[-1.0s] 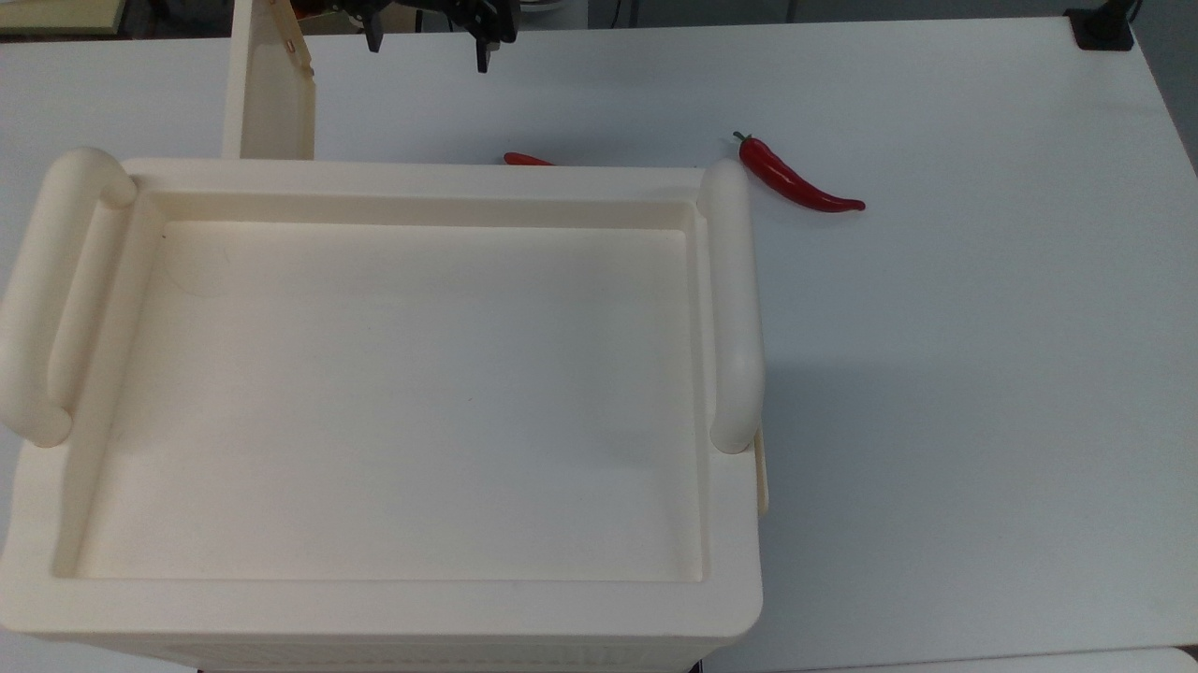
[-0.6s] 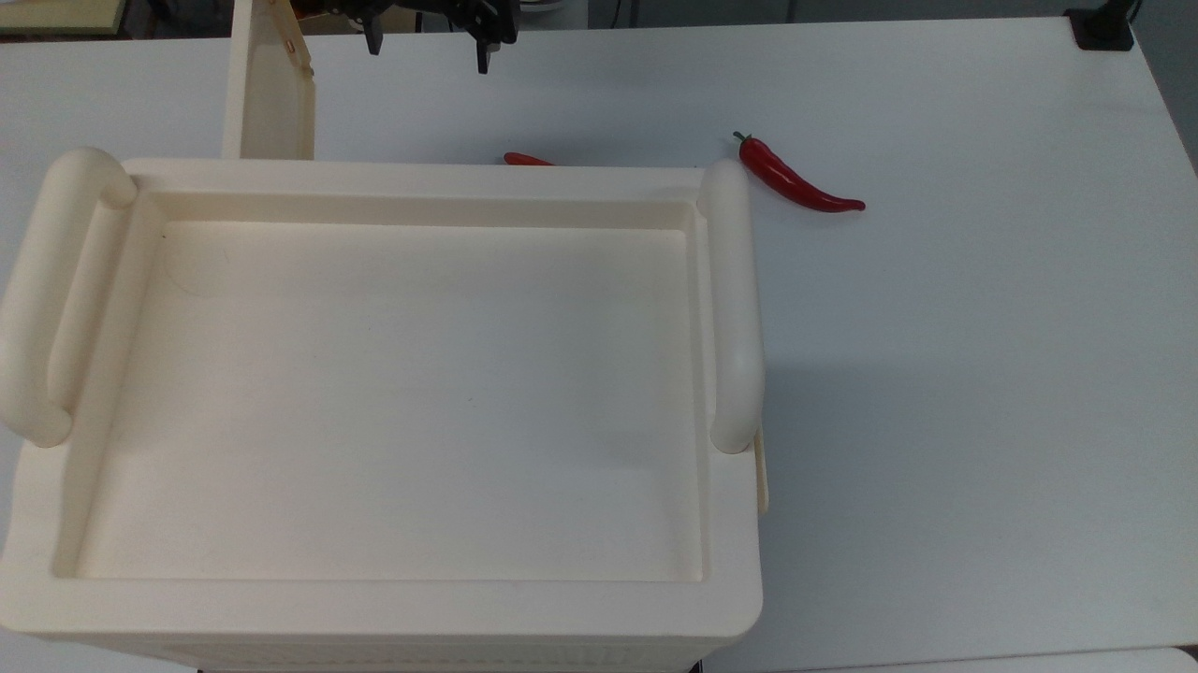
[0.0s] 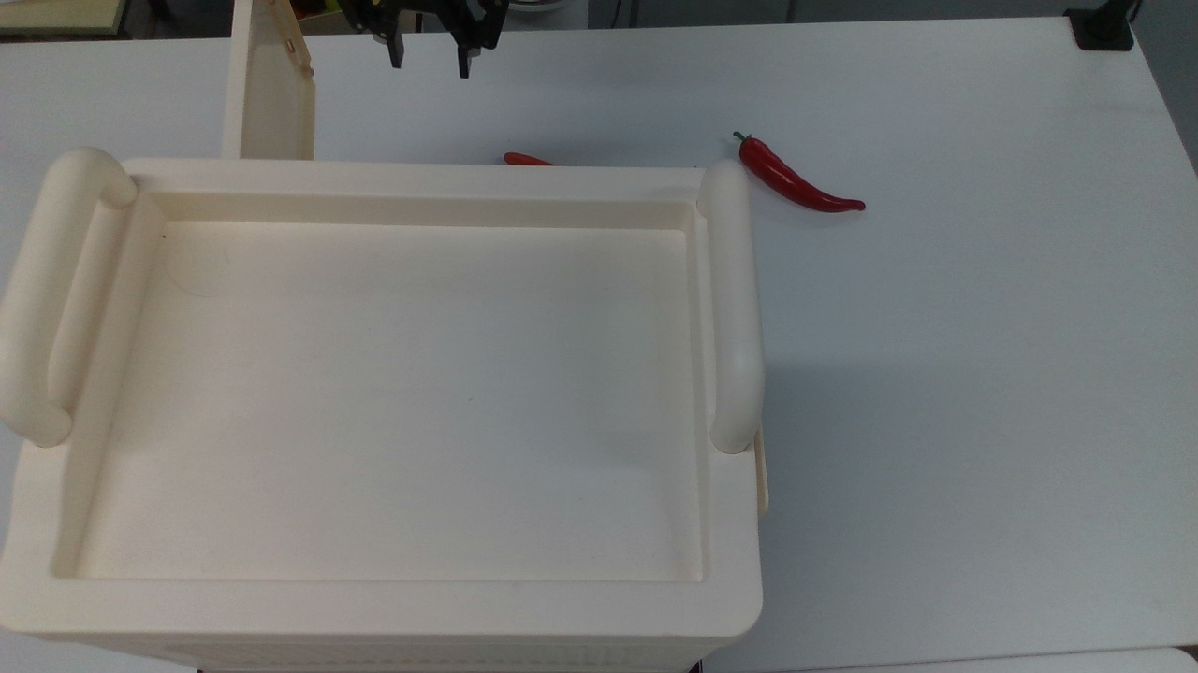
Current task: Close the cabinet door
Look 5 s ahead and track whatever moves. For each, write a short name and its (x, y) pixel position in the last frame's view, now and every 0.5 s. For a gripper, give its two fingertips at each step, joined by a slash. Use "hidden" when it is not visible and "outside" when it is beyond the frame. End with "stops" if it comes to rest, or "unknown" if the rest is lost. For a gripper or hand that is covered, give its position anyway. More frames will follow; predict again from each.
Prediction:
cream cabinet door: (271, 123) (271, 123) (271, 123) (271, 123) (271, 123) (271, 123) (271, 123) (308, 127) (396, 166) (449, 198) hidden
black robot gripper: (397, 65)/(464, 75) (423, 71)/(432, 73) outside outside outside outside (165, 47)/(182, 43) (227, 66)/(243, 61) (334, 121)/(350, 117) (382, 174)/(400, 172) (379, 206)/(395, 206)

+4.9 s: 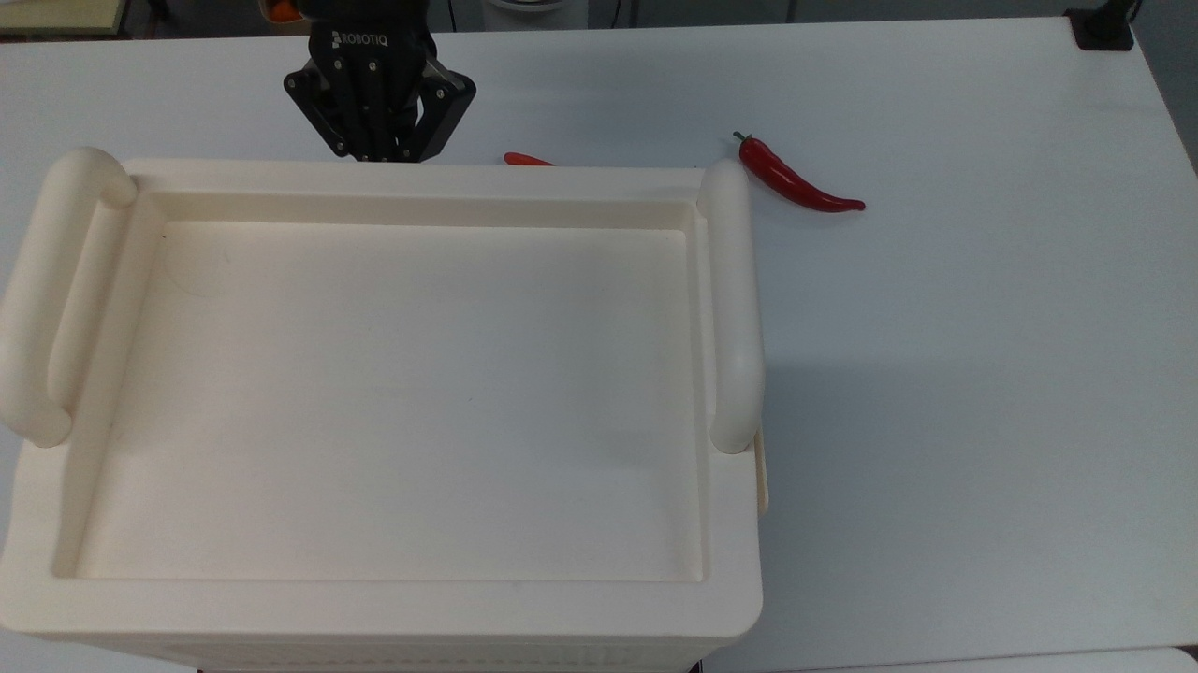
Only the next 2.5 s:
black robot gripper: (380, 204)/(397, 204) (372, 215)/(389, 215) (381, 213)/(398, 213) (437, 180)/(451, 181) (469, 83)/(480, 83) (447, 49)/(457, 49)

